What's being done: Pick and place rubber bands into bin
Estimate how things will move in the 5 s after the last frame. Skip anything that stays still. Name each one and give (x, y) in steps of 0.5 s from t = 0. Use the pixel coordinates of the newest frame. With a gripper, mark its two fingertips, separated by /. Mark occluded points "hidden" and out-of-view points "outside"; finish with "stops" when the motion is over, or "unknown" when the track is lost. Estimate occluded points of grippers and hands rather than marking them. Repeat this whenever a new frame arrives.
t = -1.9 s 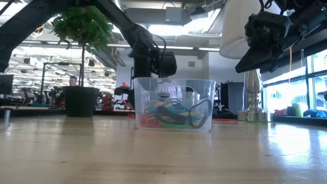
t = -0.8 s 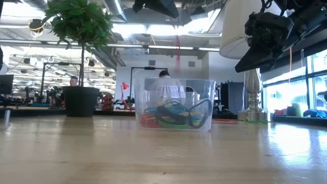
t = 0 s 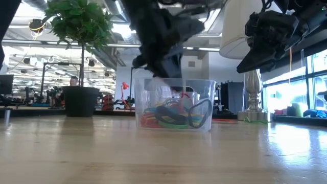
red rubber band: (181, 100) (173, 108) stops
green rubber band: (256, 121) (256, 121) (256, 121) (256, 121) (256, 121) (249, 111) (209, 75) (169, 77) (168, 90) (165, 104) (165, 104)
robot's left gripper: (180, 91)/(181, 91) (175, 73)/(182, 69) (143, 47)/(145, 45) (116, 60)/(116, 60) (110, 63)/(110, 63) (116, 59)/(116, 59) (117, 57)/(117, 57) (120, 56)/(120, 56) (104, 53)/(104, 53) (92, 45)/(92, 45) (83, 36)/(83, 36)
robot's right gripper: (237, 69)/(237, 71) (238, 70)/(238, 72) (229, 68)/(230, 71) (246, 107)/(258, 108) (253, 124)/(265, 124) (256, 124)/(256, 124) (202, 65)/(202, 65) (170, 82)/(171, 82) (169, 78)/(174, 80) (169, 66)/(176, 70) (167, 57)/(174, 62)

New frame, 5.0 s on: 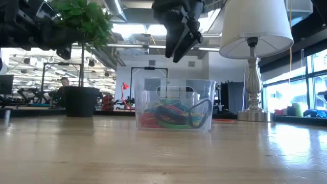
orange-red rubber band: (221, 121) (221, 121) (221, 121) (221, 121) (220, 116) (218, 109) (216, 102) (205, 100) (187, 101) (173, 101) (175, 106)
robot's right gripper: (167, 57)/(174, 62) (187, 61)/(194, 62) (195, 78)/(203, 76) (207, 96)/(219, 96) (215, 111)/(225, 111) (218, 127)/(222, 126) (209, 95)/(209, 95) (192, 43)/(192, 43) (170, 49)/(170, 49) (168, 94)/(171, 96) (172, 62)/(179, 69)

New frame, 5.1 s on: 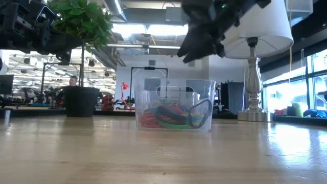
robot's right gripper: (177, 56)/(183, 63) (216, 53)/(215, 54) (249, 52)/(249, 52) (259, 28)/(258, 29) (272, 7)/(272, 7) (268, 25)/(268, 25) (267, 41)/(266, 42) stops

